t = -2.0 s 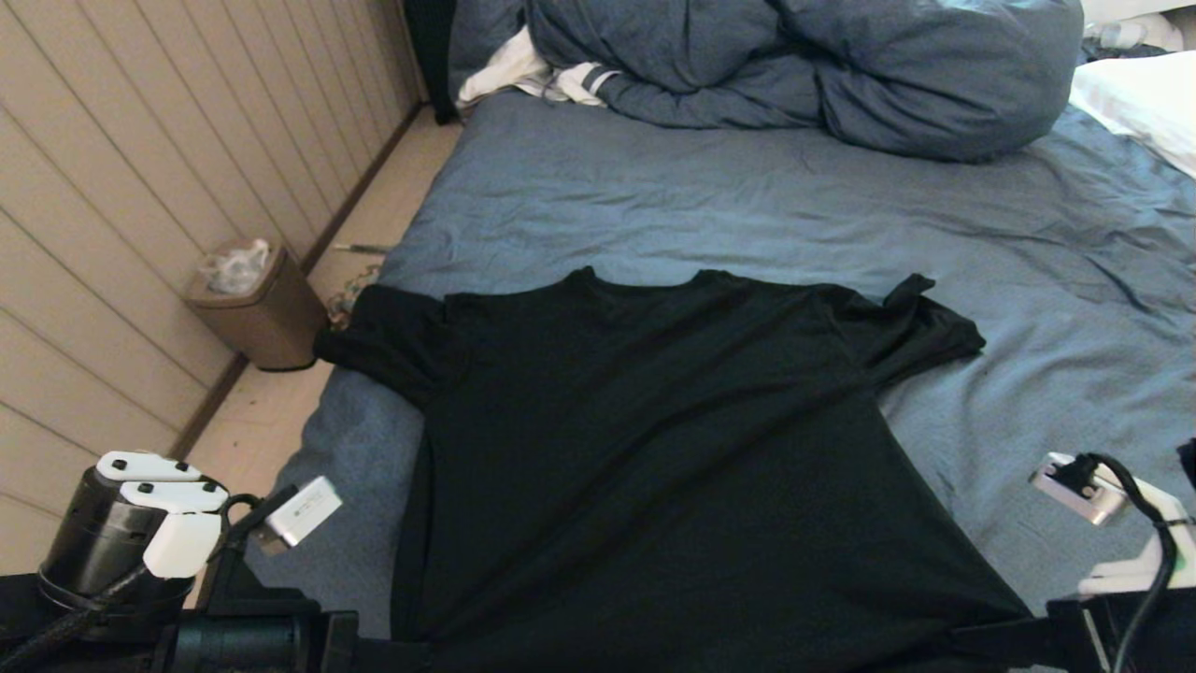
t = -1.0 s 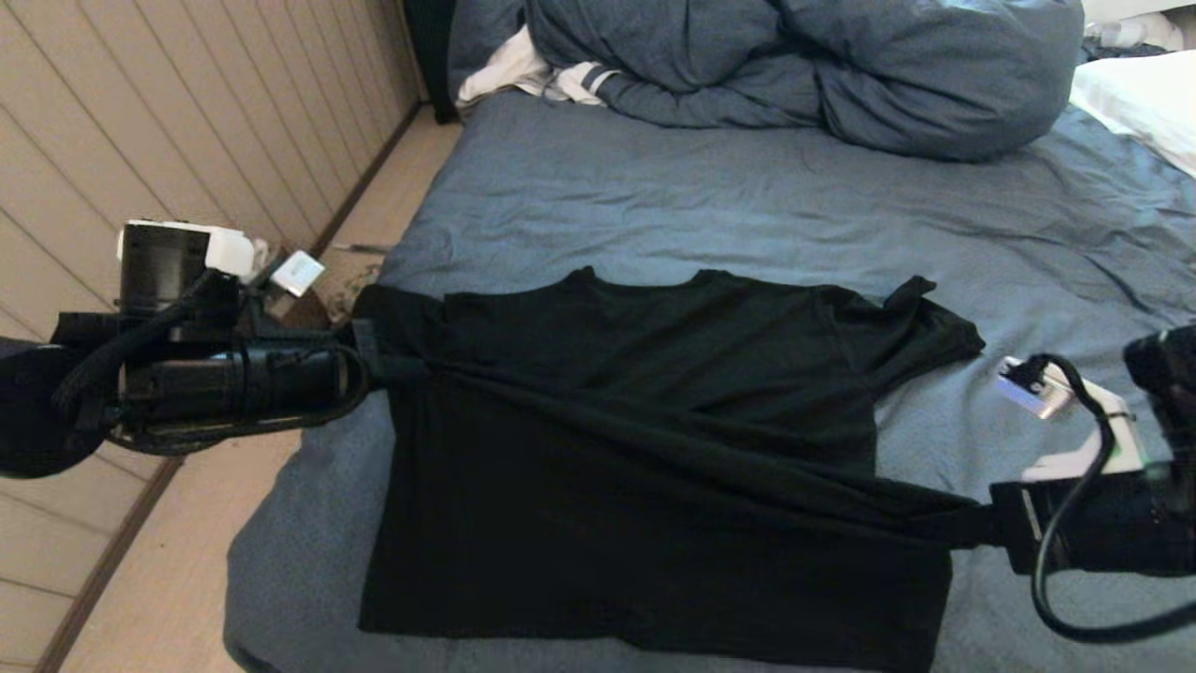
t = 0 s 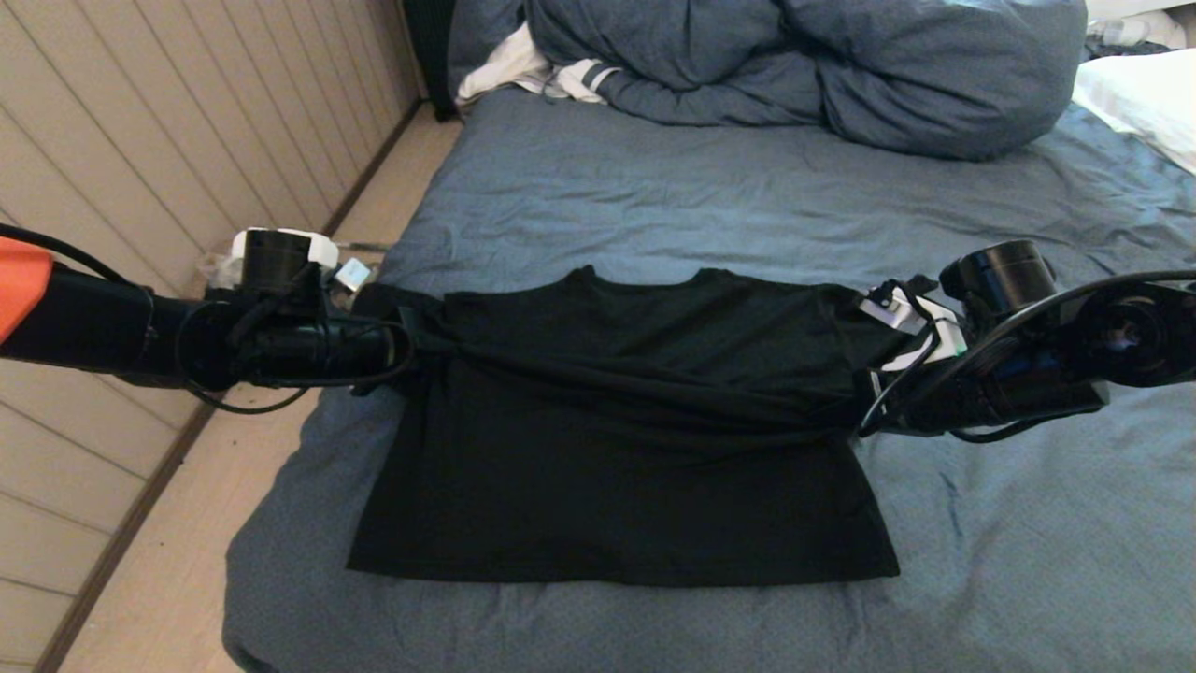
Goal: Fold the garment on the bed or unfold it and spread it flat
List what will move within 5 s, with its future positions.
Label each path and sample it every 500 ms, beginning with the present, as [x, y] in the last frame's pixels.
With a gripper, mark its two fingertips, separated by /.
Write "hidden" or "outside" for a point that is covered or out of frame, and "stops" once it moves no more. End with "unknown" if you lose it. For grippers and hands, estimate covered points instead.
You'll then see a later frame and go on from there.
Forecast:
black t-shirt: [635, 430] [635, 430] [635, 430] [635, 430] [635, 430] [635, 430] [632, 432] [624, 435] [624, 404] [627, 394] [628, 389]
robot's left gripper: [433, 366]/[450, 353] [382, 384]/[425, 354] [357, 481]/[413, 446] [392, 502]/[451, 472] [390, 515]/[450, 488] [403, 529]/[432, 519] [409, 527]/[410, 527] [358, 537]/[359, 536] [371, 452]/[372, 452] [391, 428]/[392, 428] [394, 434]/[395, 434]
robot's right gripper: [809, 423]/[812, 423] [807, 422]/[809, 423] [806, 423]/[808, 423] [806, 424]/[809, 424] [815, 422]/[818, 423] [816, 426]/[819, 427] [830, 442]/[833, 442] [879, 484]/[882, 484] [839, 402]/[842, 403] [788, 381]/[819, 386] [820, 391]/[874, 402]

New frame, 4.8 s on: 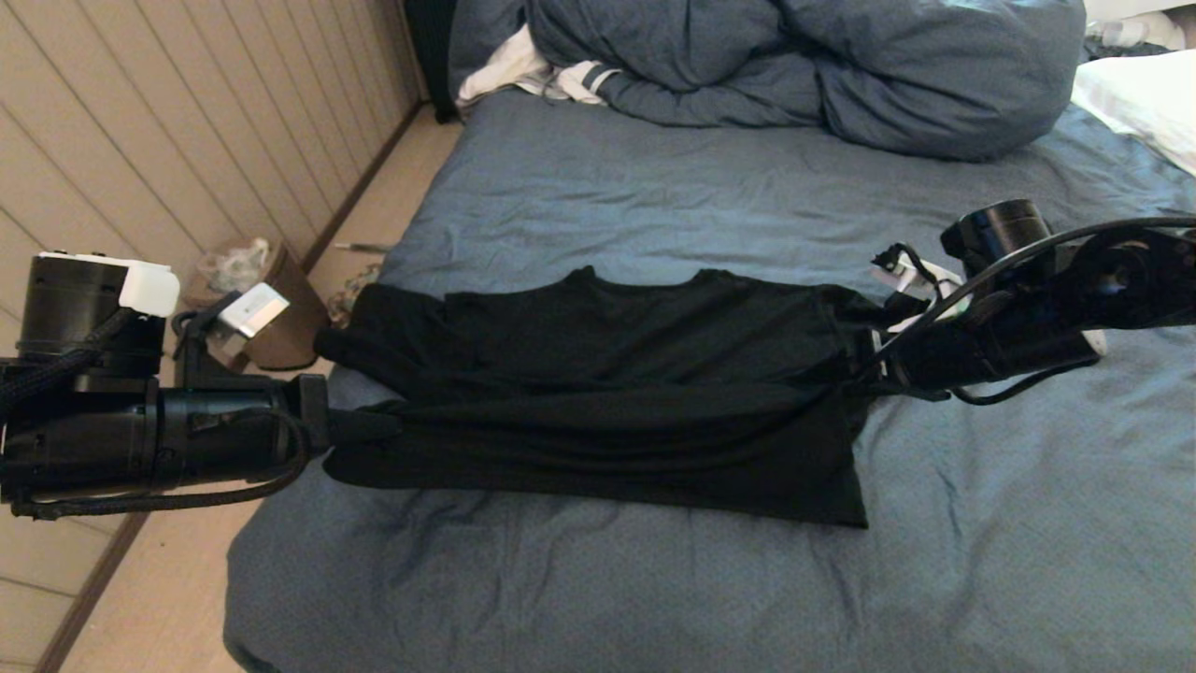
black t-shirt: [628, 389] [628, 390] [628, 391] [628, 391] [628, 391] [625, 409] [621, 441] [629, 496] [638, 512] [644, 487] [649, 456]
robot's left gripper: [393, 430]/[394, 430] [396, 436]/[397, 436] [399, 442]/[400, 442] [400, 444]/[401, 443] [402, 445]/[403, 445] [399, 443]/[400, 443] [354, 503]/[355, 503] [286, 633]/[287, 633] outside outside [262, 540]/[263, 539]
robot's right gripper: [797, 383]/[842, 392] [840, 446]/[902, 456] [819, 489]/[885, 496] [787, 493]/[852, 498] [805, 495]/[831, 496] [825, 494]/[827, 495] [877, 529]/[879, 530] outside/[992, 671] outside outside outside

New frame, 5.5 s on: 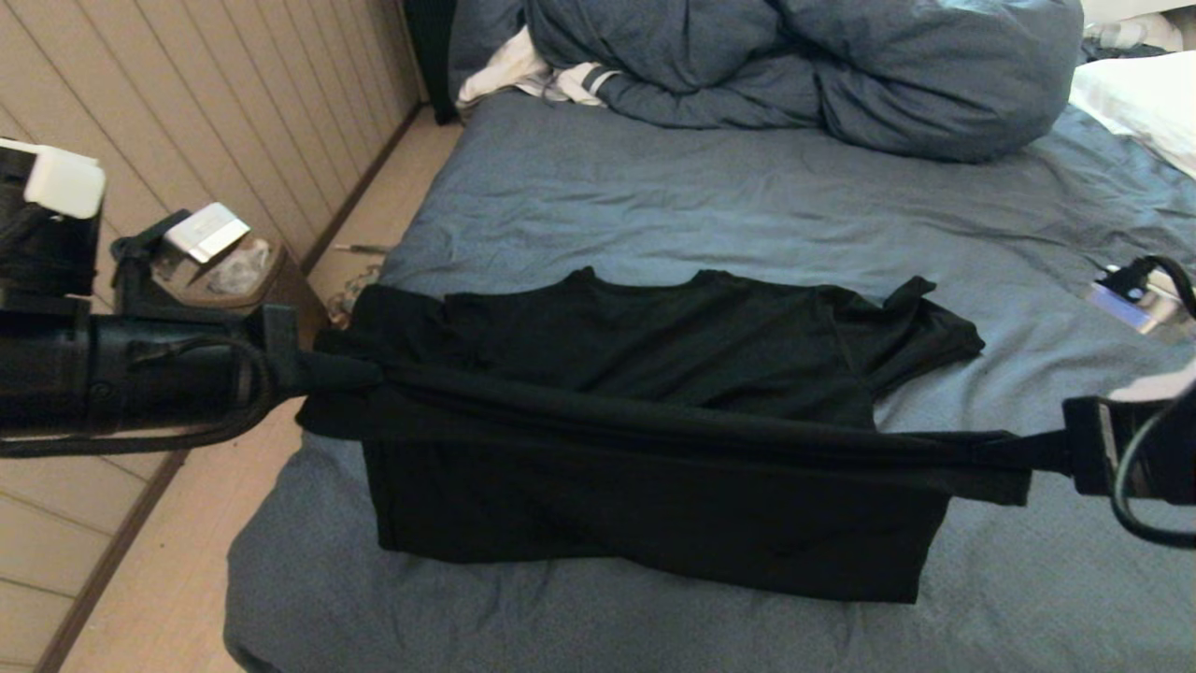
black t-shirt: [654, 426] [647, 416] [647, 399] stops
robot's left gripper: [373, 378]/[374, 378] [441, 342]/[442, 342] [433, 326]/[434, 325] [434, 354]/[450, 344] [412, 350]/[455, 325] [369, 326]/[407, 301] [360, 317]/[361, 316] [359, 329]/[360, 329] [365, 340]/[366, 339] [378, 348]/[379, 347] [381, 351]/[382, 350]
robot's right gripper: [968, 454]/[970, 455] [858, 389]/[860, 389] [816, 370]/[818, 370] [802, 375]/[825, 380] [808, 358]/[860, 370] [891, 313]/[943, 328] [966, 312]/[968, 312] [956, 305]/[982, 305] [917, 327]/[968, 321] [909, 338]/[944, 336] [947, 319]/[950, 319]

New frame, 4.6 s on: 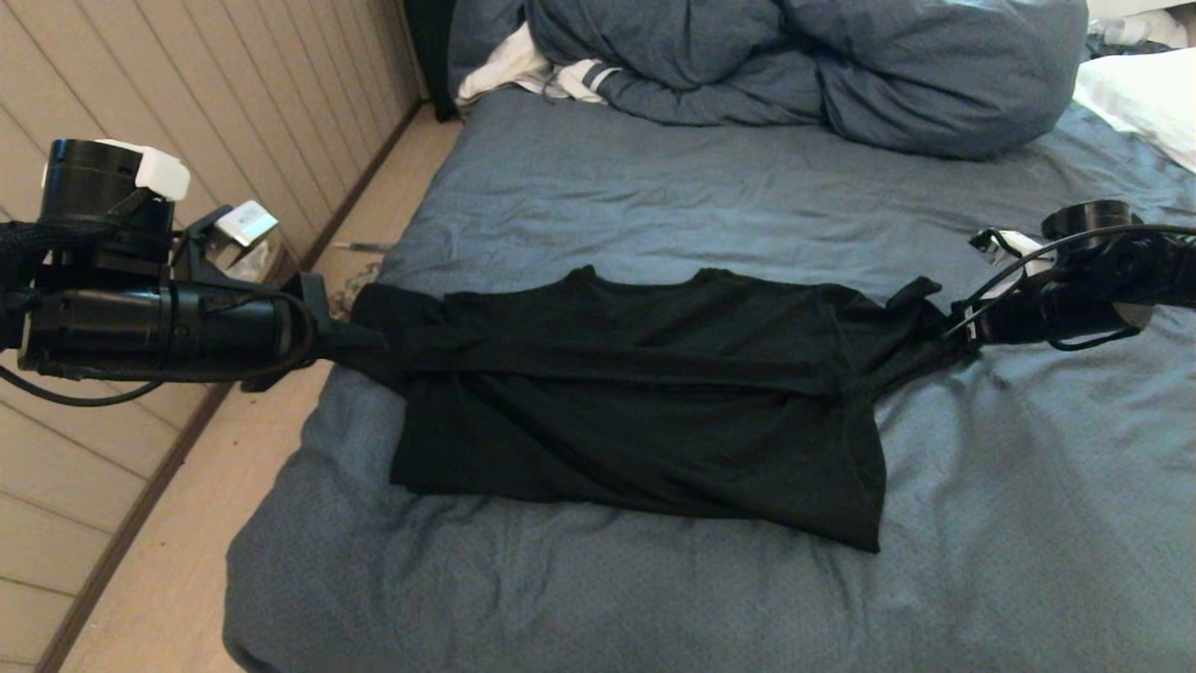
robot's left gripper: [380, 349]/[381, 348] [380, 348]/[381, 348] [374, 342]/[374, 341] [367, 351]/[368, 350] [360, 369]/[361, 368] [368, 387]/[369, 386] [388, 406]/[389, 405] [390, 408]/[391, 408] stops
robot's right gripper: [912, 336]/[941, 335] [960, 312]/[963, 312] [1001, 311]/[1004, 312] [950, 292]/[953, 292] [847, 265]/[850, 265] [764, 266]/[767, 266] [742, 298]/[757, 294] [729, 284]/[778, 273] [746, 284]/[793, 278] [756, 290]/[758, 289] [730, 300]/[732, 300]

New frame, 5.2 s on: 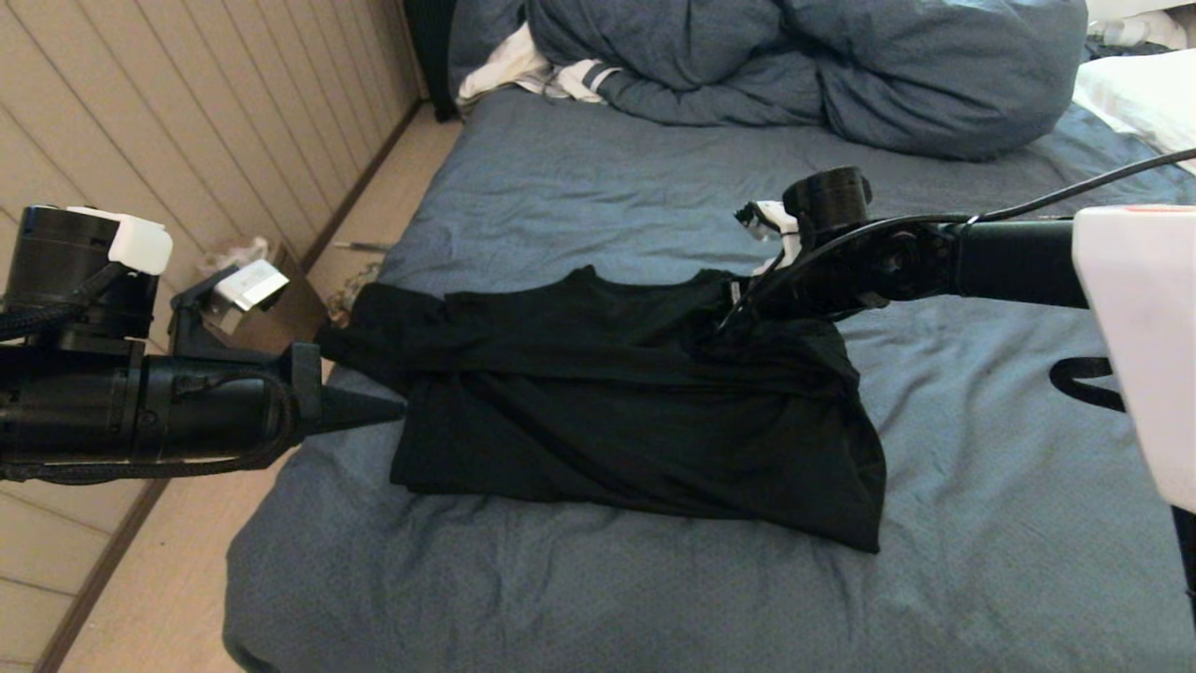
robot's left gripper: [397, 417]/[398, 416] [396, 418]/[397, 417] [388, 392]/[389, 391] [316, 342]/[316, 342] [308, 360]/[334, 336] [308, 373]/[346, 335] [321, 359]/[358, 308] [344, 352]/[366, 323] [360, 323]/[361, 321] [383, 279]/[384, 278] [473, 276]/[474, 274]
robot's right gripper: [718, 307]/[720, 306] [683, 303]/[685, 303] [694, 272]/[696, 272] [807, 259]/[809, 259] [837, 250]/[840, 251] [837, 249]/[839, 250] [831, 250]/[834, 250] [825, 257]/[828, 258] [825, 261]/[827, 261] [835, 276]/[837, 276] [840, 295]/[842, 296]

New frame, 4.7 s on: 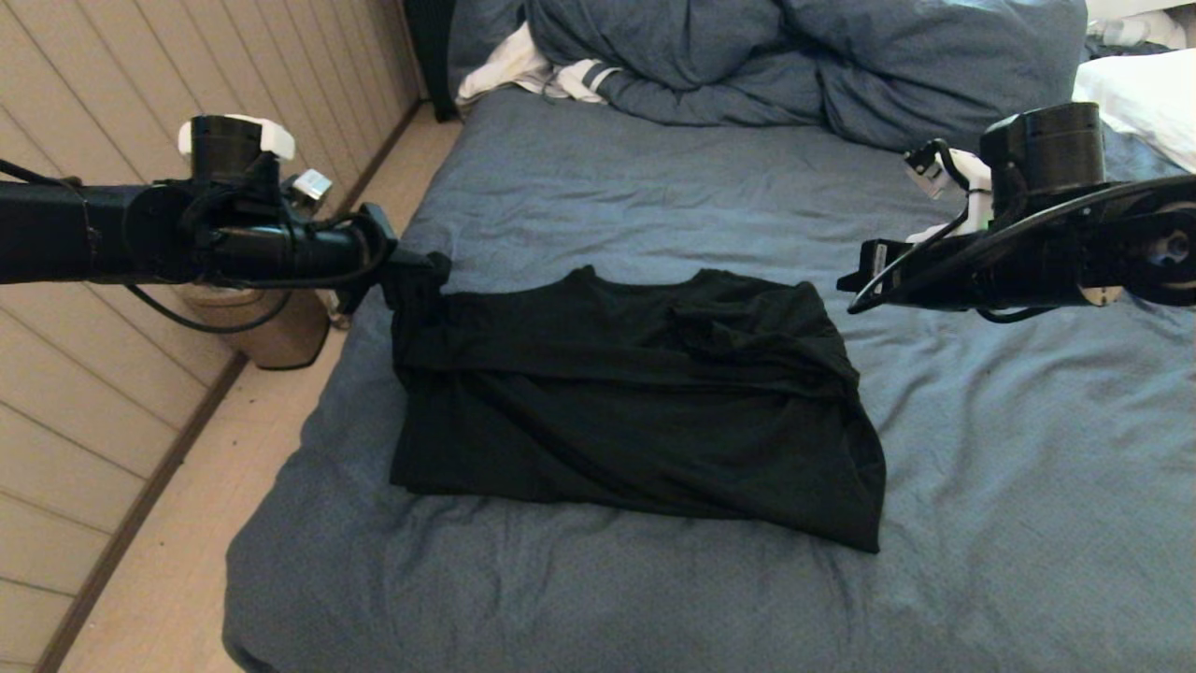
robot's left gripper: [426, 273]/[427, 272] [503, 283]/[504, 281] [529, 303]/[531, 302] [540, 307]/[541, 306] [522, 316]/[556, 291] [506, 301]/[548, 269] [481, 366]/[483, 366] [483, 387]/[485, 386] [438, 371]/[439, 370] [434, 382]/[435, 381] [434, 384]/[435, 383]
robot's right gripper: [837, 283]/[839, 284] [854, 307]/[856, 308] [864, 322]/[866, 322] [859, 324]/[861, 324] [860, 330]/[862, 330] [861, 324]/[863, 325] [851, 358]/[853, 358] [746, 344]/[748, 344] [654, 354]/[674, 351] [620, 360]/[671, 350] [612, 371]/[667, 357]

